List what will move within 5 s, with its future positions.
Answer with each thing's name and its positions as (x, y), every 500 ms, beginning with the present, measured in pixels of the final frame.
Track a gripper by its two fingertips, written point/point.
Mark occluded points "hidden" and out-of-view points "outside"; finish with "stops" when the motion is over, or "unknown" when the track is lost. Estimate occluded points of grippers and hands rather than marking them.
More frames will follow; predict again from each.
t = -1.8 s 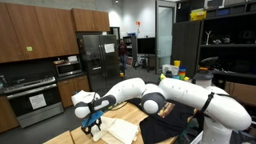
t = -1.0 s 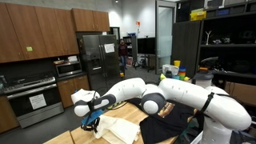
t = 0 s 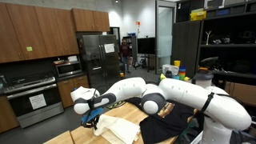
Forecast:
gripper: (96, 129)/(96, 129) (95, 126)/(95, 126) (96, 118)/(96, 118) (99, 116)/(98, 116) (96, 115)/(95, 116) (93, 116)/(90, 118) (87, 114)/(79, 122) (84, 116)/(77, 127) (86, 115)/(81, 127) (81, 112)/(80, 125) (77, 114)/(77, 128)

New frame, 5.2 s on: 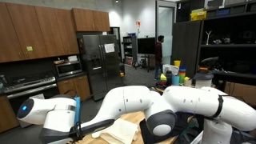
gripper: (77, 114)/(76, 128) (76, 115)/(74, 129) (78, 112)/(76, 125) (80, 109)/(78, 121) (81, 108)/(79, 119) (82, 107)/(79, 118) (83, 106)/(80, 117) (83, 106)/(80, 116) (81, 106)/(78, 117) stops

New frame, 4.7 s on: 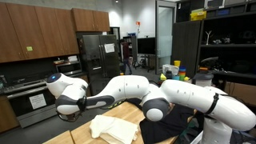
gripper: (79, 107)/(76, 118) (81, 107)/(78, 118) (83, 107)/(81, 118) (87, 102)/(84, 113) (90, 100)/(87, 109) (94, 98)/(90, 106) (102, 96)/(98, 103) (109, 96)/(104, 102) (106, 97)/(103, 104) (93, 104)/(93, 113) (80, 108)/(80, 119)

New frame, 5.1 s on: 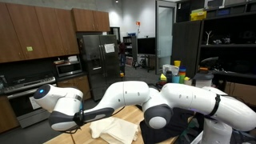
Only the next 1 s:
gripper: (76, 110)/(76, 122) (68, 113)/(67, 128) (74, 104)/(72, 118)

